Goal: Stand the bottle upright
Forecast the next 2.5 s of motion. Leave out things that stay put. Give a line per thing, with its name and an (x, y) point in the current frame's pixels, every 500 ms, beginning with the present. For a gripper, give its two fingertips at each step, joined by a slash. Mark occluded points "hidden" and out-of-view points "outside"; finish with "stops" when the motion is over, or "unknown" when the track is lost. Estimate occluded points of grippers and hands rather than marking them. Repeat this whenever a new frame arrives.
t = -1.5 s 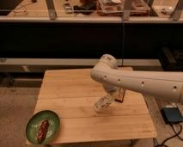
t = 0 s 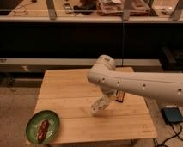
clear plastic bottle: (102, 104) (104, 104) (106, 105) stops
robot's right gripper: (111, 89)/(115, 101) (110, 92)/(115, 104) (110, 91)/(114, 103) (110, 90)/(114, 107) (115, 88)/(117, 108) (115, 88)/(117, 108)

